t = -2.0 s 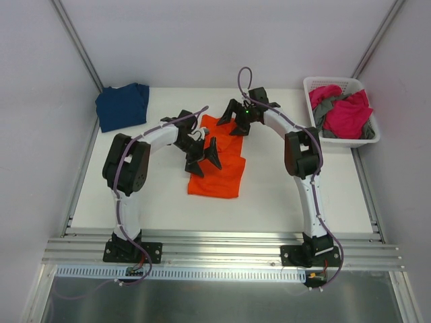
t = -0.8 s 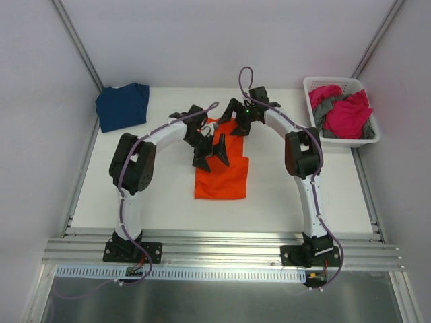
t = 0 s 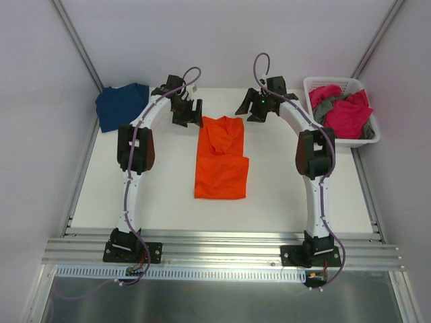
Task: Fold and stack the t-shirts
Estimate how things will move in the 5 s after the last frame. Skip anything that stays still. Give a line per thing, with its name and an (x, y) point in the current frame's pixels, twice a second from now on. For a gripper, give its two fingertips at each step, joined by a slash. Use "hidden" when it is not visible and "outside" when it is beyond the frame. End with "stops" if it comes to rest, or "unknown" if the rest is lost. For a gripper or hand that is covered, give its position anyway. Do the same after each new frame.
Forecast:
orange t-shirt: (221, 159) (221, 159) (221, 159) (220, 160) (220, 160) (220, 162) (219, 153) (218, 160) (216, 175) (213, 195) (214, 202)
robot's left gripper: (187, 125)/(202, 125) (178, 116)/(194, 116) (186, 118)/(201, 118) (196, 118)/(207, 119) (202, 123)/(204, 123) (202, 124)/(203, 124) (202, 110)/(203, 110) (200, 129)/(201, 129) (195, 141)/(196, 141) (191, 179)/(193, 179) (187, 183)/(204, 178)
robot's right gripper: (237, 114)/(248, 119) (238, 121)/(250, 127) (235, 120)/(245, 124) (230, 122)/(239, 125) (235, 125)/(235, 126) (235, 126)/(235, 126) (238, 116)/(238, 116) (236, 139)/(236, 139) (234, 158)/(234, 158) (236, 197)/(236, 197) (223, 204)/(242, 202)

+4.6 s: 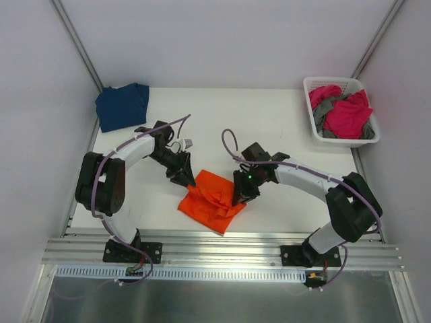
orange t-shirt: (212, 201) (214, 202) (217, 200) (221, 184) (232, 174) (239, 172) (239, 172) (250, 168) (254, 170) stops
robot's left gripper: (192, 187)/(196, 185) (187, 170)/(204, 167) (175, 167)/(193, 161) (171, 139)/(189, 135) (173, 139)/(190, 135) (184, 158)/(199, 153) (184, 153)/(200, 149) (194, 155)/(209, 150) (219, 162)/(227, 159) (230, 173)/(240, 170) (235, 176)/(244, 172)
robot's right gripper: (233, 204)/(235, 204) (221, 197)/(240, 194) (216, 190)/(234, 187) (203, 173)/(220, 174) (242, 156)/(259, 162) (229, 142)/(247, 145) (224, 152)/(241, 158) (245, 143)/(261, 150) (247, 151)/(264, 158) (247, 150)/(264, 157) (251, 149)/(267, 156)

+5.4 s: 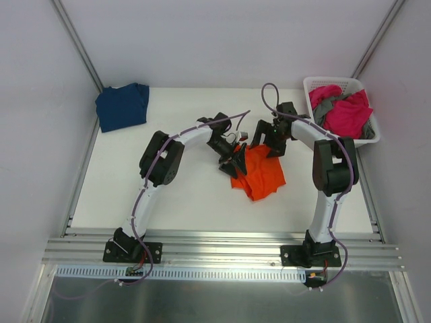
robot's left gripper: (238, 177)/(247, 174) (238, 179)/(246, 176) (242, 175)/(244, 174) (240, 168)/(240, 167) (239, 157)/(239, 157) (233, 144)/(234, 144) (228, 157)/(229, 156) (229, 160)/(232, 159) (214, 149)/(230, 149) (215, 162)/(231, 161) (226, 164)/(238, 162)
robot's right gripper: (250, 149)/(267, 156) (250, 147)/(267, 155) (250, 147)/(266, 155) (250, 148)/(266, 156) (251, 153)/(267, 159) (251, 153)/(267, 160) (251, 154)/(268, 160) (251, 149)/(267, 156) (244, 136)/(257, 142) (241, 146)/(255, 151) (241, 146)/(255, 151)

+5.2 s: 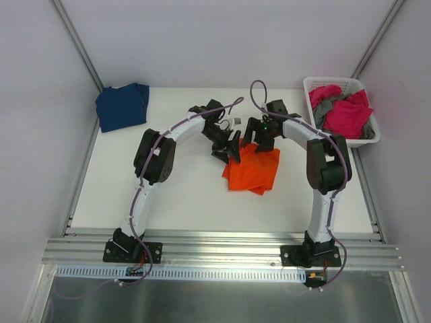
orange t-shirt: (251, 167) (252, 166) (252, 162) (253, 163) (253, 163) (252, 163) (250, 161) (247, 158) (240, 154) (239, 150) (241, 149)
robot's left gripper: (230, 163)/(240, 162) (238, 160)/(239, 159) (244, 145)/(245, 145) (239, 161)/(240, 161) (239, 161)/(241, 161) (237, 161)/(239, 161) (236, 161)/(238, 161) (231, 157)/(246, 156) (211, 149)/(227, 147) (214, 150)/(230, 149) (219, 138)/(235, 139)
robot's right gripper: (241, 146)/(255, 151) (245, 145)/(259, 150) (257, 141)/(273, 148) (258, 146)/(274, 153) (248, 135)/(262, 141) (247, 139)/(252, 141) (244, 141)/(244, 141) (244, 131)/(244, 131) (242, 127)/(242, 127) (233, 127)/(234, 127) (231, 120)/(248, 125)

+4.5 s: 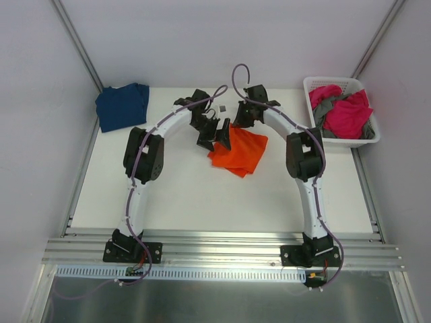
orange t-shirt: (239, 150) (241, 149) (242, 148) (241, 149) (230, 159) (231, 162) (231, 162) (231, 162) (239, 161) (239, 154) (206, 135)
robot's left gripper: (214, 150)/(230, 149) (218, 138)/(234, 139) (237, 150)/(251, 151) (240, 153)/(252, 153) (210, 145)/(224, 141) (201, 133)/(218, 131) (192, 170)/(209, 162) (199, 174)/(214, 163) (218, 160)/(226, 151) (229, 158)/(230, 158) (195, 122)/(195, 122)
robot's right gripper: (234, 126)/(234, 126) (230, 120)/(247, 125) (234, 123)/(251, 129) (238, 129)/(255, 136) (231, 145)/(248, 152) (232, 147)/(250, 154) (236, 122)/(254, 129) (247, 118)/(264, 126) (250, 121)/(267, 129) stops

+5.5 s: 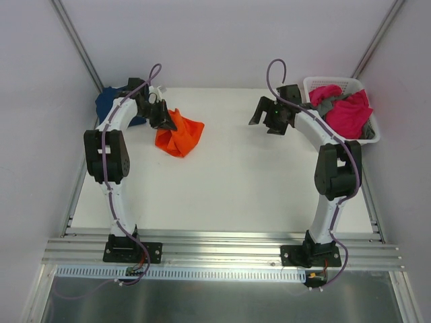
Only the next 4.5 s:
orange t-shirt: (178, 134) (172, 133) (160, 133) (159, 135) (159, 135) (158, 135) (166, 138) (152, 126) (135, 111) (122, 105)
robot's left gripper: (176, 129)/(177, 129) (158, 128)/(159, 128) (140, 130)/(147, 127) (126, 140)/(147, 133) (127, 147)/(143, 137) (135, 132)/(146, 124) (151, 132)/(152, 132) (134, 98)/(135, 98) (116, 95)/(117, 95) (101, 96)/(102, 96)
robot's right gripper: (250, 123)/(268, 131) (252, 125)/(269, 133) (251, 125)/(268, 133) (250, 127)/(267, 135) (246, 130)/(264, 137) (236, 135)/(255, 139) (231, 132)/(250, 135) (230, 132)/(250, 134) (240, 135)/(259, 139) (240, 135)/(259, 138)

